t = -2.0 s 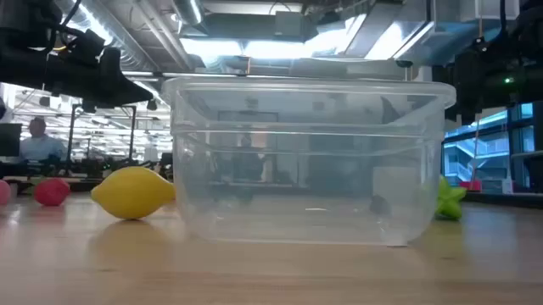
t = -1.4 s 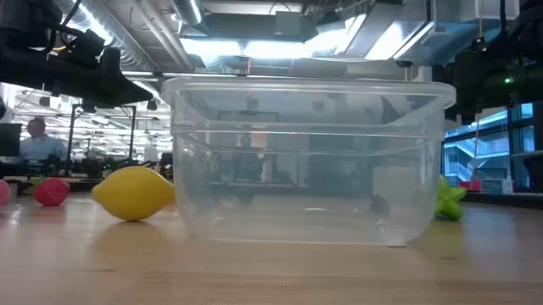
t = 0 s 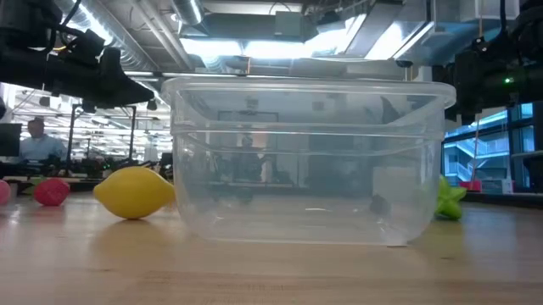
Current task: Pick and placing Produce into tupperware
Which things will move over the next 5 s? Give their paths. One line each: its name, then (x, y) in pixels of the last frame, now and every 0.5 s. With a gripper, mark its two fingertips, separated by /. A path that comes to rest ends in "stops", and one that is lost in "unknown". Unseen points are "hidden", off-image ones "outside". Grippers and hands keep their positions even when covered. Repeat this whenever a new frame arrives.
robot's left gripper: (151, 100)/(154, 97) (150, 100)/(154, 96) (150, 100)/(154, 97) (151, 99)/(154, 97) (151, 96)/(154, 92) (151, 89)/(159, 73) (163, 60)/(167, 45) (193, 93)/(194, 91) (194, 125)/(185, 124) (186, 166)/(171, 166) (179, 196)/(162, 196)

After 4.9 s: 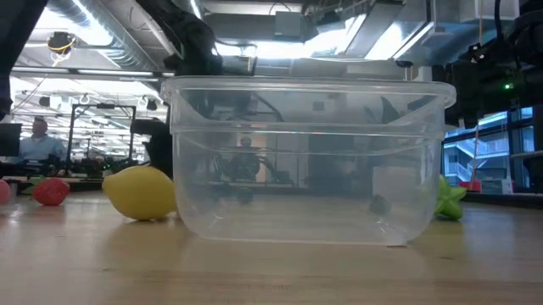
red strawberry with green leaves: hidden hidden hidden hidden hidden hidden (305, 24) (280, 58) (252, 121) (254, 192) (256, 205)
robot's left gripper: (180, 192)/(163, 192) (177, 199)/(160, 200) (173, 200)/(165, 200) (176, 199)/(169, 201) (177, 199)/(172, 200) (233, 145)/(232, 145) (304, 23)/(304, 15) (290, 53)/(288, 41) (254, 132)/(250, 126) (254, 140)/(248, 133) (278, 89)/(264, 54)

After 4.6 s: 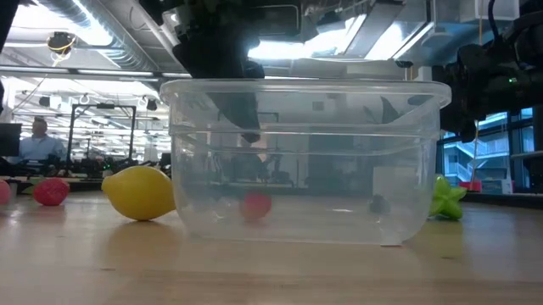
robot's left gripper: (253, 139)/(246, 130) (279, 84)/(267, 49) (256, 74)/(251, 59) (233, 128)/(233, 127) (219, 169)/(211, 172) (229, 181)/(220, 184) (220, 194)/(212, 197) (220, 194)/(214, 196) (217, 204)/(211, 206) stops

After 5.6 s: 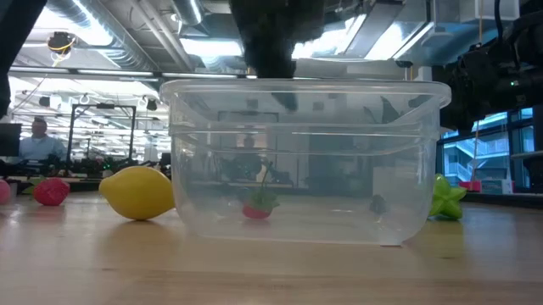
small blackberry: (289, 104) (292, 97) (288, 140) (291, 169) (295, 194) (298, 208) stops
robot's left gripper: (295, 106)/(294, 103) (292, 104)/(289, 99) (288, 152)/(284, 149) (292, 152)/(284, 145) (297, 94)/(292, 94) (267, 120)/(265, 118) (266, 125)/(264, 124) (262, 126)/(258, 126) (263, 125)/(257, 126) (247, 154)/(238, 153) (255, 174)/(244, 177)

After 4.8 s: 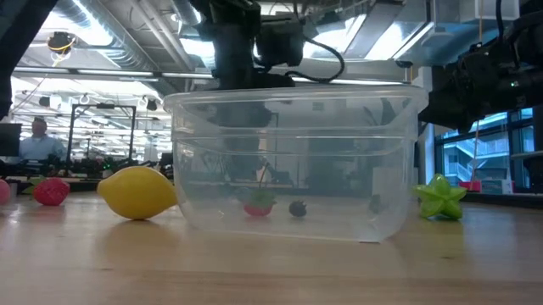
dark round plum: (243, 195) (243, 195) (243, 195) (243, 195) (243, 195) (243, 195) (243, 195) (245, 189) (256, 149) (288, 68) (280, 107)
robot's left gripper: (253, 168)/(243, 169) (254, 182)/(243, 186) (252, 189)/(241, 193) (251, 195)/(241, 201) (251, 197)/(242, 200) (245, 207)/(238, 210) (243, 209)/(239, 211) (243, 203)/(240, 204) (264, 146)/(261, 146) (295, 73)/(291, 67) (279, 118)/(269, 112)

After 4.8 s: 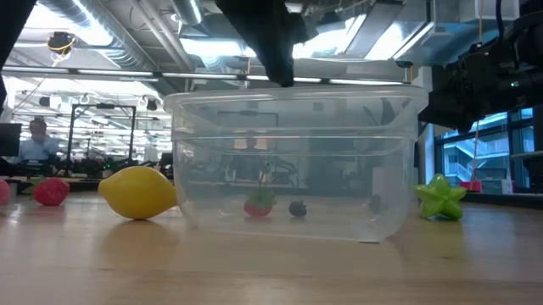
red strawberry with green leaves: (259, 202) (247, 202) (240, 202) stops
dark round plum: (281, 74) (280, 157) (277, 208) (273, 207) (271, 207) (271, 207) (271, 207) (269, 207) (263, 208) stops
robot's left gripper: (288, 89)/(280, 80) (289, 130)/(281, 122) (298, 112)/(294, 105) (303, 7)/outside (265, 20)/(267, 15) (237, 45)/(239, 41) (232, 61)/(233, 59) (225, 51)/(225, 50) (222, 47)/(222, 47) stops
robot's right gripper: (412, 110)/(413, 120) (413, 110)/(412, 121) (413, 110)/(412, 120) (424, 61)/(414, 76) (438, 31)/(422, 47) (422, 33)/(402, 49) (405, 43)/(383, 59) (407, 57)/(378, 84) (430, 95)/(392, 104) (416, 89)/(378, 99) (416, 85)/(376, 92)

